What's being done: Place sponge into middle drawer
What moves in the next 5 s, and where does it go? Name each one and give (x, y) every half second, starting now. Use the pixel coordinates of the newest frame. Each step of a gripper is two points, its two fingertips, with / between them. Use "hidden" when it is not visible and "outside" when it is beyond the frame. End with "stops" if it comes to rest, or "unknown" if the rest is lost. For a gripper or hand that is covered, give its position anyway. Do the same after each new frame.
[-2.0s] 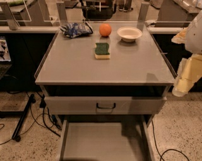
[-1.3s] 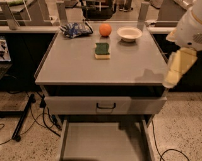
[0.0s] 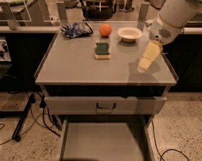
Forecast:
robot gripper: (141, 70)/(143, 57) (127, 60)/(131, 49) (119, 55)/(122, 44) (113, 54)/(117, 42) (109, 56)/(113, 44) (104, 56)/(108, 44) (100, 57)/(104, 45) (99, 60)/(103, 46) (99, 62)/(102, 47) (100, 61)/(102, 48) (100, 59)/(102, 48)

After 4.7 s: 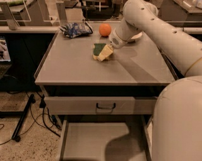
green and yellow sponge: (101, 52) (101, 51) (101, 51) (101, 51) (106, 54) (117, 59) (128, 70) (134, 82) (134, 94) (134, 99) (135, 99)
robot gripper: (100, 59)/(102, 48) (101, 59)/(102, 48) (101, 58)/(103, 48) (101, 58)/(103, 48) (109, 62)/(110, 52) (123, 69)/(123, 57) (137, 82)/(134, 66) (144, 97)/(140, 77) (141, 112)/(142, 90) (137, 117)/(141, 97) (136, 117)/(142, 100)

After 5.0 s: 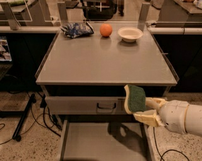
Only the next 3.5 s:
green and yellow sponge: (135, 99) (137, 108) (136, 123) (132, 138) (123, 144) (120, 145) (118, 145) (118, 150)
robot gripper: (136, 117)/(142, 100) (136, 124)/(143, 111) (135, 138)/(141, 127) (130, 150)/(137, 142) (123, 155)/(128, 148) (120, 155)/(125, 148) (118, 155)/(123, 149) (115, 158)/(121, 150)

